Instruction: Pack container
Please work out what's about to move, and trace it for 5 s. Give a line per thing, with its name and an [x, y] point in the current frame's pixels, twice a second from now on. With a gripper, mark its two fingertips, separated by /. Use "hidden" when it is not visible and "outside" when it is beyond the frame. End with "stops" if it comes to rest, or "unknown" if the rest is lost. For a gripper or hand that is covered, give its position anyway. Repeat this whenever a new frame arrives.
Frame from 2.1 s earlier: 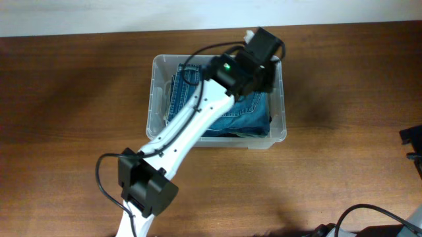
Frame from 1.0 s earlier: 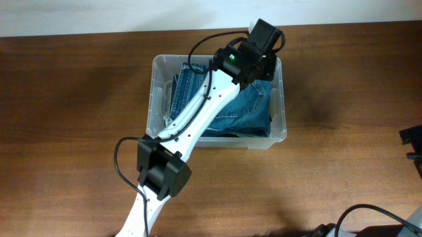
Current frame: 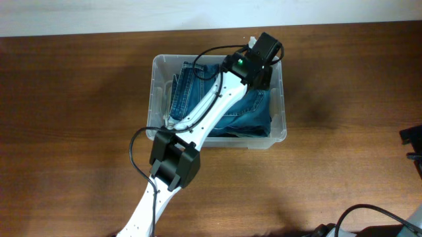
robot's left gripper: [255, 78]/[255, 78] [252, 89]/[252, 89] [266, 118]/[266, 118] [246, 97]/[246, 97] [204, 101]/[204, 101] [200, 113]/[200, 113] [196, 73]/[196, 73] [198, 86]/[198, 86] [215, 66]/[215, 66] [249, 82]/[249, 82] [250, 89]/[250, 89]

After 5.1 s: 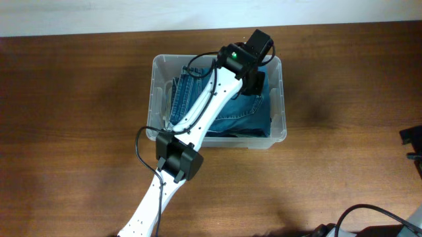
robot's left gripper: [248, 90]/[248, 90] [248, 103]/[248, 103] [257, 119]/[257, 119] [237, 105]/[237, 105] [228, 109]/[228, 109] [206, 83]/[230, 86] [178, 84]/[209, 90] [131, 140]/[164, 146] [120, 181]/[159, 191] [122, 178]/[161, 192] [130, 159]/[167, 176]

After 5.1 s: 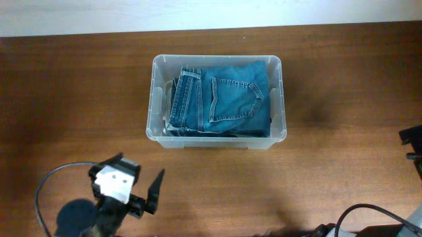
robot's left gripper: [121, 156]/[160, 171] [105, 153]/[146, 162] [114, 144]/[153, 154] [112, 146]/[149, 152] [103, 152]/[140, 153] stops
robot's right gripper: [407, 143]/outside [407, 143]/outside [407, 143]/outside [407, 143]/outside [407, 143]/outside [407, 143]/outside [407, 143]/outside [408, 143]/outside [367, 135]/[396, 169] [360, 161]/[394, 188] [338, 129]/[367, 146]

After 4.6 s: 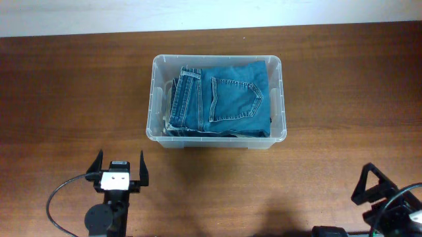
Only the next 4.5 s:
robot's right gripper: [359, 162]/[392, 188] [330, 126]/[358, 139] [301, 133]/[331, 135] [300, 137]/[335, 135] [303, 138]/[339, 134] [300, 137]/[335, 132] [297, 138]/[331, 133] [291, 145]/[324, 141] stops

